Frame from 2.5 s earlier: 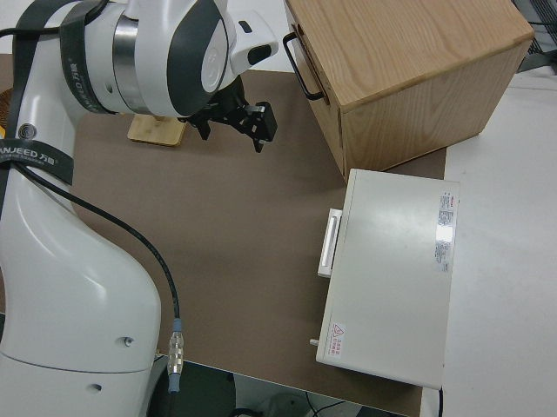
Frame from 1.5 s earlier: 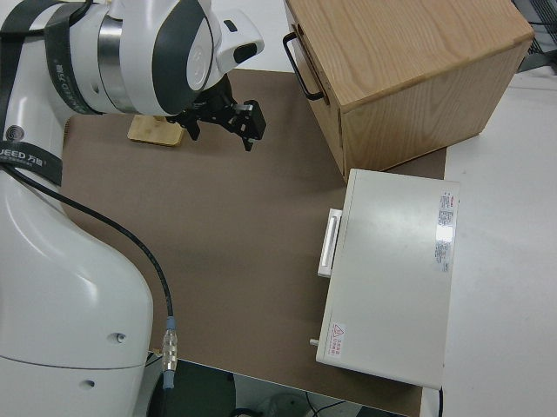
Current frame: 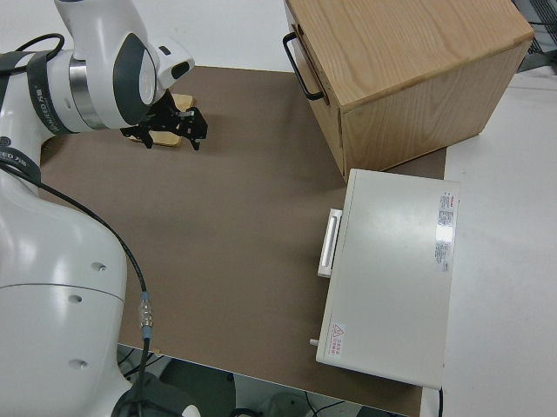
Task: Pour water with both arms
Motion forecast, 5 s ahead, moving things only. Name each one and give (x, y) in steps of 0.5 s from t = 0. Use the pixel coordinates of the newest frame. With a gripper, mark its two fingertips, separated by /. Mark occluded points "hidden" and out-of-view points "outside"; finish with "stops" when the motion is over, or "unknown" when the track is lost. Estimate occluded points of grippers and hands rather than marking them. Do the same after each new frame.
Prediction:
pink mug: hidden hidden hidden (155, 83) (155, 83) (155, 83) (156, 83) (159, 83) (162, 83) (170, 98) (179, 119)
robot's right gripper: (196, 146)/(153, 145) (176, 143)/(137, 143) (175, 123)/(138, 126) (173, 101)/(140, 110) (169, 90)/(143, 99) (161, 86)/(151, 90) (161, 84)/(159, 85) (162, 83)/(161, 84) (168, 81)/(166, 82) (178, 75)/(176, 76) (200, 80)/(199, 81)

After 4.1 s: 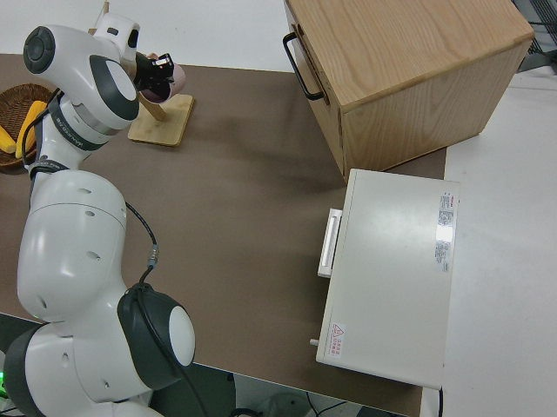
pink mug: (163, 83) (172, 103) (182, 124) (167, 148) (104, 177) (71, 186) (54, 190) (62, 187) stops
robot's right gripper: (170, 78)/(168, 79) (183, 71)/(182, 71) (207, 92)/(206, 92) (189, 141)/(188, 141) (120, 173)/(119, 173) (64, 194)/(63, 194) (59, 202)/(58, 201) (67, 198)/(65, 197) (70, 196)/(57, 187) (58, 183)/(30, 162) (94, 160)/(60, 143)

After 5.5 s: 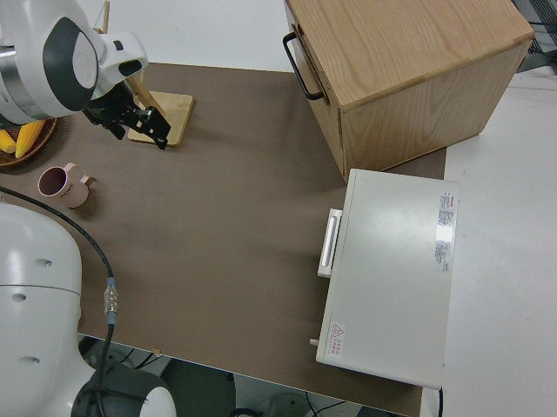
robot's left gripper: outside (13, 210)/outside (29, 214)/(10, 213) (33, 214)/(13, 213) (35, 215)/(15, 213) (34, 215)/(14, 214) (32, 217)/(12, 215) (31, 217)/(10, 215) (30, 218)/(10, 216) (29, 215)/(9, 213) (32, 202)/(11, 201)
robot's right gripper: (163, 145)/(124, 137) (234, 134)/(190, 130) (245, 131)/(200, 125) (246, 129)/(200, 123) (253, 129)/(207, 122) (254, 127)/(208, 120) (261, 121)/(213, 113) (260, 122)/(212, 114) (245, 121)/(196, 115) stops

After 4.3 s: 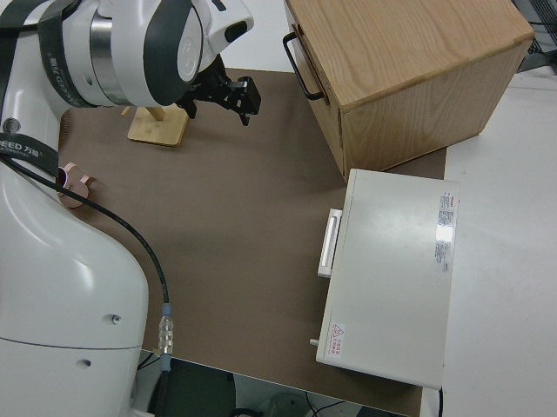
robot's left gripper: (30, 218)/(10, 215) (28, 206)/(8, 204) (31, 201)/(10, 201) (14, 178)/outside outside outside outside outside outside outside outside

